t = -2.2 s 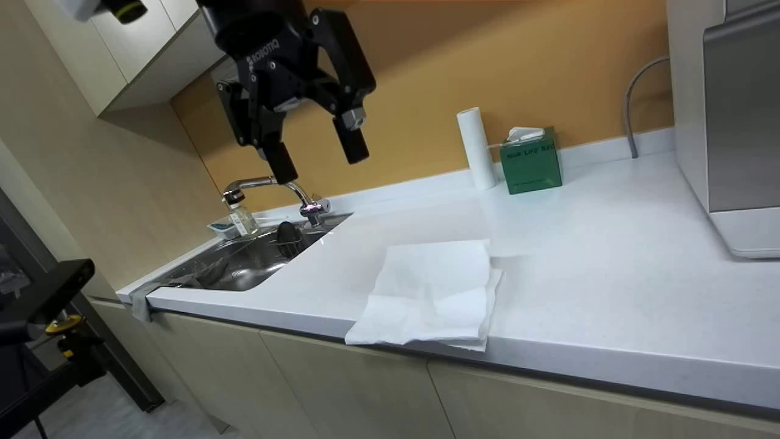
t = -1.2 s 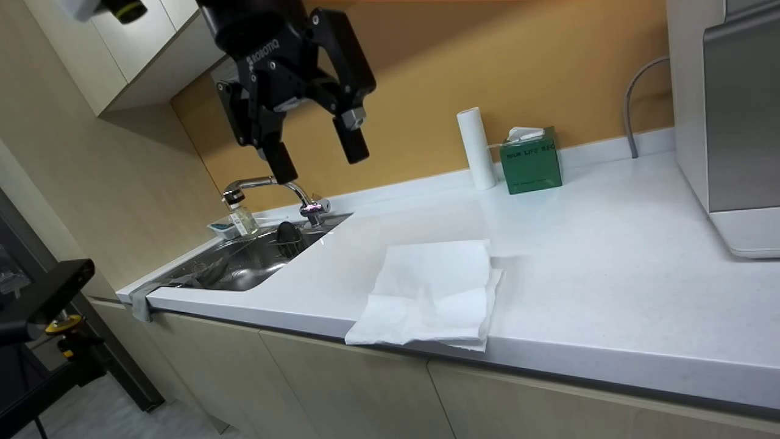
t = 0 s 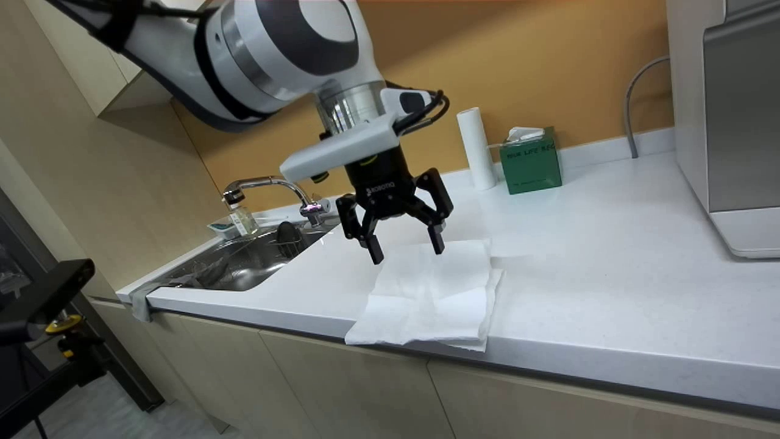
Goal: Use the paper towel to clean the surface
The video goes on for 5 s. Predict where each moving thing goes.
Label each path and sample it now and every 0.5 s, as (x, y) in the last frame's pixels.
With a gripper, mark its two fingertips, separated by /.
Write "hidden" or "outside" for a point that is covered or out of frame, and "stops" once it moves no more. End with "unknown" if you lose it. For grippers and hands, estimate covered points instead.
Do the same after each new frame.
white paper towel: (429, 294) (428, 295) (428, 296) (430, 295) (443, 289) (470, 283) (490, 279) (547, 260) (591, 239) (538, 224) (478, 229)
gripper: (438, 251)/(382, 261) (438, 256)/(389, 266) (443, 264)/(397, 272) (438, 275)/(402, 281) (434, 274)/(422, 276) (471, 262)/(469, 262) (475, 259)/(473, 260) (544, 243)/(541, 243) (597, 224)/(595, 224) (545, 212)/(543, 212) (480, 221)/(478, 221)

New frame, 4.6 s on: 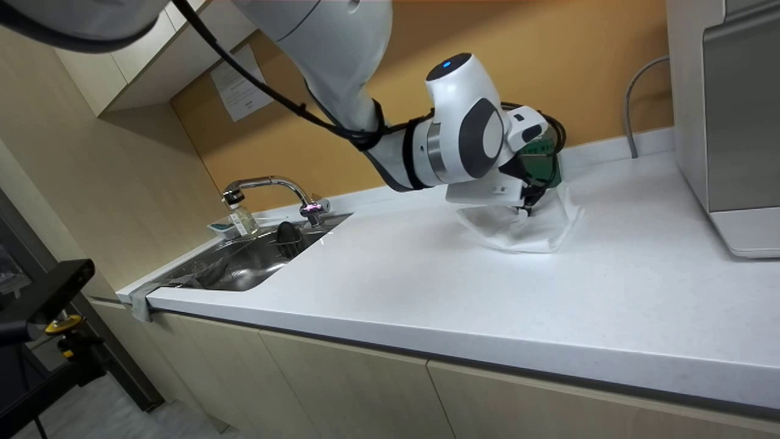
white paper towel: (524, 221) (476, 232) (491, 247) (556, 261) (610, 297) (577, 317) (498, 311) (409, 297) (416, 274) (445, 243) (484, 223)
gripper: (529, 212)/(527, 212) (475, 224)/(474, 223) (486, 239)/(484, 239) (559, 244)/(557, 244) (622, 264)/(619, 264) (587, 289)/(585, 289) (493, 283)/(491, 283) (418, 280)/(416, 279) (424, 261)/(422, 261) (449, 232)/(448, 233) (479, 214)/(477, 214)

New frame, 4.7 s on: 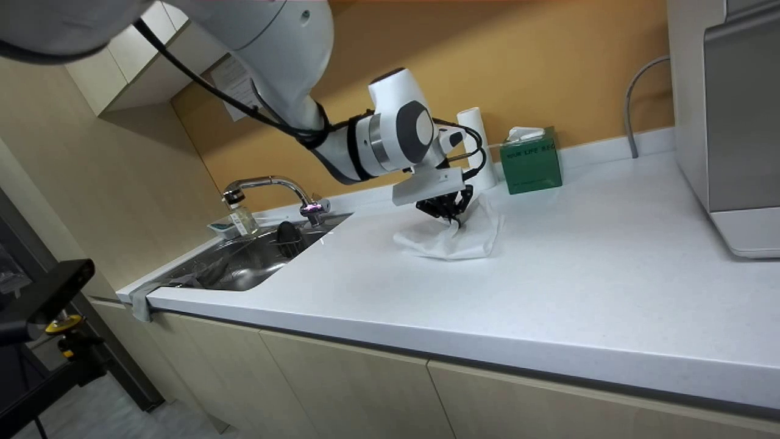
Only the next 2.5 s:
white paper towel: (453, 233) (500, 219) (534, 220) (535, 247) (528, 261) (520, 271)
gripper: (458, 225)/(456, 226) (498, 210)/(496, 210) (542, 210)/(540, 211) (541, 232)/(539, 232) (527, 261)/(525, 261) (533, 258)/(518, 258)

